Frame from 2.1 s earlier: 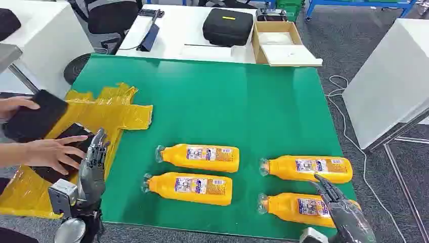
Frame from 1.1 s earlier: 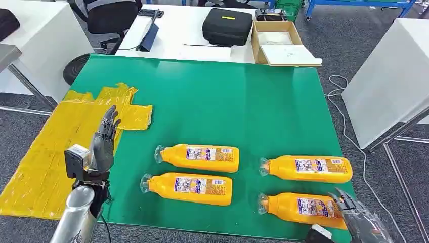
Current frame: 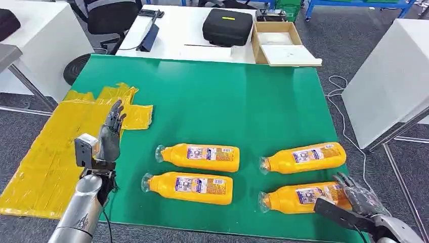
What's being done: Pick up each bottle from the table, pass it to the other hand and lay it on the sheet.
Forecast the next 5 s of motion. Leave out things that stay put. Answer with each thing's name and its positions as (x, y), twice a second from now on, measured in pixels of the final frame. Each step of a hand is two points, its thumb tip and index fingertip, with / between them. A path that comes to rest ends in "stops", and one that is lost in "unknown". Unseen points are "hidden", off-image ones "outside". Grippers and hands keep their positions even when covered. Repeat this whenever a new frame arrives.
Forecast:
orange juice bottle: (308, 198) (290, 205) (275, 209) (269, 210) (268, 207) (267, 203) (283, 186) (297, 157) (284, 119) (250, 107) (219, 106)
orange juice bottle: (188, 187) (188, 187) (184, 187) (180, 187) stops
left robot hand: (107, 128)/(120, 101) (113, 123)/(128, 96) (119, 121)/(133, 95) (119, 121)/(133, 95) (115, 124)/(129, 98) (112, 127)/(126, 101) (112, 128)/(124, 101) (126, 129)/(127, 98) (148, 130)/(134, 93) (154, 132)/(136, 93) (161, 131)/(142, 93)
right robot hand: (328, 214)/(334, 175) (312, 222)/(318, 183) (298, 226)/(305, 186) (293, 226)/(298, 191) (294, 225)/(298, 187) (296, 223)/(298, 183) (316, 211)/(318, 165) (326, 182)/(334, 141) (305, 143)/(318, 111) (271, 132)/(281, 100) (241, 134)/(251, 101)

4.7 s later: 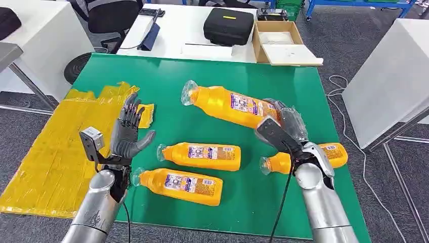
orange juice bottle: (235, 107) (208, 105) (193, 106) (190, 108) (182, 113) (170, 120) (162, 123) (157, 124) (156, 125) (129, 119) (104, 108)
left robot hand: (153, 132)/(135, 94) (166, 130)/(147, 93) (180, 130)/(159, 94) (188, 131)/(167, 96) (189, 128)/(172, 88) (180, 127)/(165, 83) (172, 128)/(157, 90) (166, 128)/(155, 99) (166, 128)/(155, 99) (139, 121)/(122, 92) (123, 109)/(111, 82)
right robot hand: (257, 132)/(265, 100) (230, 135)/(241, 102) (215, 139)/(227, 107) (211, 142)/(224, 110) (198, 146)/(212, 117) (181, 151)/(196, 126) (172, 153)/(188, 129) (168, 153)/(184, 130) (168, 158)/(183, 125) (225, 143)/(242, 109) (223, 136)/(229, 102)

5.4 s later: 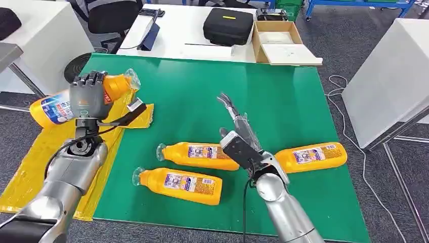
orange juice bottle: (84, 99) (103, 123) (118, 128) (124, 115) (125, 114) (125, 112) (126, 111) stops
left robot hand: (111, 99)/(103, 73) (128, 126)/(126, 101) (137, 138)/(134, 108) (128, 135)/(116, 103) (76, 127)/(72, 102) (24, 119)/(27, 100) (5, 104)/(10, 90) (8, 86)/(11, 75) (9, 73)/(10, 63) (3, 83)/(4, 65) (3, 86)/(3, 67)
right robot hand: (223, 130)/(219, 97) (216, 142)/(207, 106) (212, 155)/(202, 118) (220, 164)/(210, 125) (263, 173)/(259, 131) (305, 182)/(309, 137) (328, 179)/(331, 136) (340, 170)/(334, 130) (349, 162)/(335, 125) (347, 162)/(330, 124) (333, 168)/(316, 132)

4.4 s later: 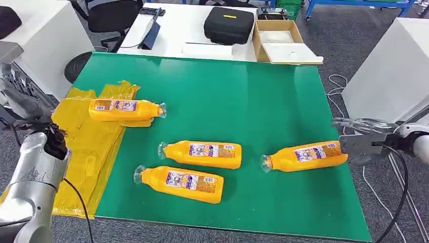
orange juice bottle: (304, 158) (305, 159) (306, 159) (306, 159) (306, 158) (306, 156) (308, 147) (311, 134) (314, 121) (293, 104) (249, 100)
left robot hand: (3, 82)/(5, 65) (3, 85)/(3, 66) (2, 88)/(2, 68) (3, 86)/(5, 68) (9, 81)/(14, 65) (13, 81)/(19, 61) (15, 86)/(18, 67) (19, 91)/(15, 77) (23, 96)/(13, 87) (40, 100)/(19, 90) (79, 99)/(47, 83)
right robot hand: (350, 161)/(333, 122) (336, 167)/(319, 130) (322, 172)/(305, 139) (312, 175)/(297, 144) (313, 174)/(298, 143) (313, 170)/(302, 141) (314, 160)/(306, 132) (317, 147)/(309, 119) (319, 135)/(312, 106) (297, 119)/(294, 88) (254, 117)/(257, 85)

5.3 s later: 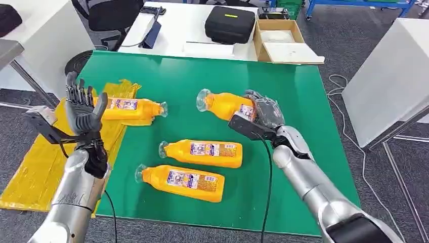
orange juice bottle: (234, 108) (228, 94) (215, 76) (197, 65) (183, 68) (171, 73) (158, 77) (149, 86) (140, 94) (132, 100) (129, 101)
left robot hand: (104, 94)/(71, 73) (116, 93)/(85, 69) (138, 93)/(110, 66) (160, 92)/(134, 60) (172, 89)/(146, 57) (175, 90)/(149, 58) (169, 93)/(145, 60) (164, 93)/(139, 60) (157, 95)/(135, 65) (147, 100)/(135, 82) (143, 100)/(130, 83)
right robot hand: (240, 126)/(245, 94) (235, 116)/(242, 81) (221, 104)/(231, 64) (200, 96)/(213, 54) (186, 99)/(199, 59) (176, 105)/(189, 65) (166, 107)/(178, 67) (159, 112)/(170, 74) (151, 117)/(162, 80) (142, 122)/(153, 86) (145, 121)/(154, 86)

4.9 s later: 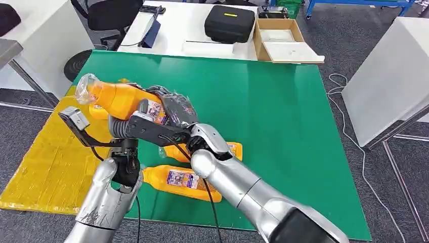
orange juice bottle: (129, 102) (125, 98) (121, 94) (78, 81) (48, 112) (65, 128) (80, 130) (101, 128) (123, 125) (128, 125) (133, 124)
left robot hand: (144, 101)/(131, 84) (136, 95)/(123, 78) (129, 89)/(115, 72) (102, 76)/(75, 58) (75, 121)/(66, 93) (88, 135)/(82, 110) (102, 136)/(95, 112) (120, 135)/(113, 107) (122, 132)/(111, 100) (91, 124)/(72, 93) (61, 116)/(34, 87)
right robot hand: (141, 124)/(149, 88) (164, 112)/(173, 78) (186, 101)/(198, 68) (223, 96)/(229, 65) (229, 98)/(233, 67) (221, 96)/(223, 65) (211, 95)/(211, 66) (202, 96)/(202, 68) (202, 103)/(203, 73) (207, 117)/(208, 83) (212, 131)/(213, 93)

